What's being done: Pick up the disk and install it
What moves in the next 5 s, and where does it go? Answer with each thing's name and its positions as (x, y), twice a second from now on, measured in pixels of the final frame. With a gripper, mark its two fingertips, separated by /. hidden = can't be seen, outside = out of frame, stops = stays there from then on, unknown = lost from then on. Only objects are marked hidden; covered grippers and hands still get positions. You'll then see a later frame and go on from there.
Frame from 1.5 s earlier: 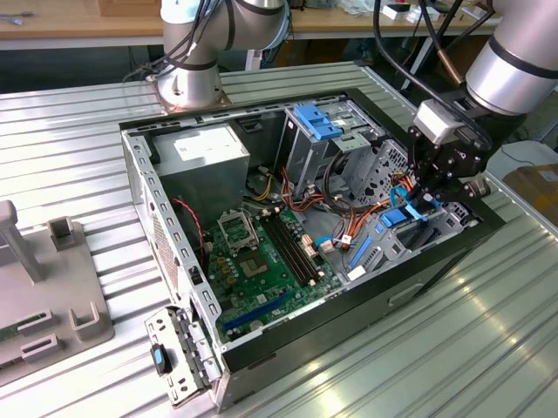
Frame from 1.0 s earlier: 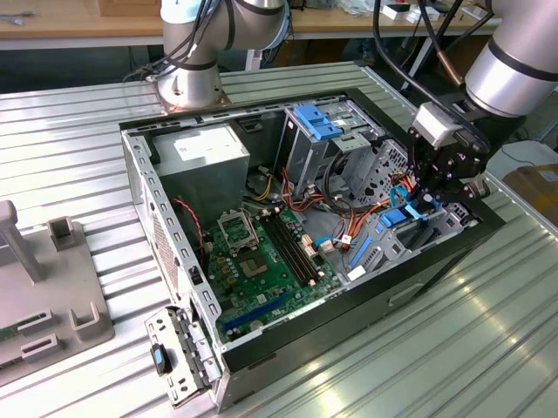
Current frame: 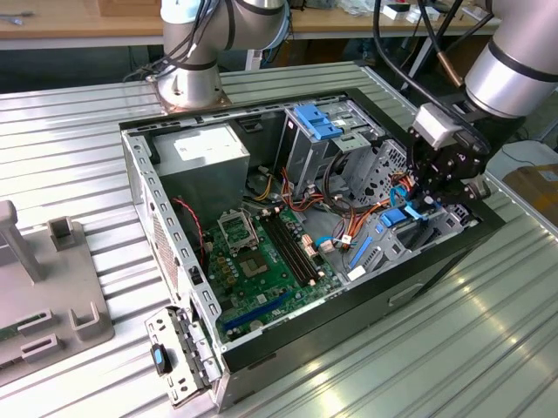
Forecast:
black robot gripper: (408, 198)/(413, 204) (415, 185)/(421, 193) (418, 181)/(424, 190) (421, 179)/(428, 188) (425, 179)/(432, 187) (419, 181)/(426, 190) (413, 184)/(420, 192) stops

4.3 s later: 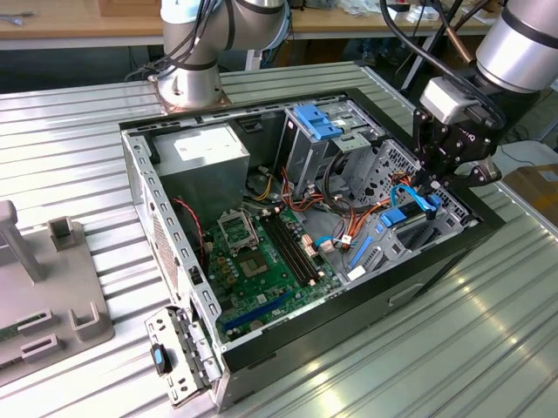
black robot gripper: (412, 184)/(419, 192) (412, 186)/(419, 193) (412, 187)/(419, 194) (412, 189)/(418, 196) (412, 191)/(418, 197) (413, 191)/(419, 197) (415, 190)/(421, 196) (417, 189)/(423, 195) (423, 193)/(429, 199) (429, 201)/(435, 207) (437, 210)/(443, 216)

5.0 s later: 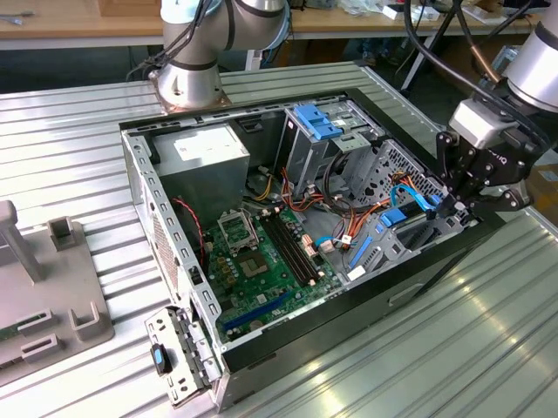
blue SATA cable: (409, 195) (408, 195) (408, 195) (407, 195) (405, 194) (403, 193) (401, 192) (398, 191) (397, 189) (395, 186) (391, 184)
black robot gripper: (437, 210)/(443, 216) (435, 210)/(441, 217) (434, 211)/(440, 217) (432, 211)/(438, 218) (428, 209)/(434, 215) (423, 206)/(429, 212) (419, 202)/(425, 208) (414, 199)/(420, 205) (412, 199)/(418, 206) (407, 198)/(414, 204) (399, 191)/(405, 197)

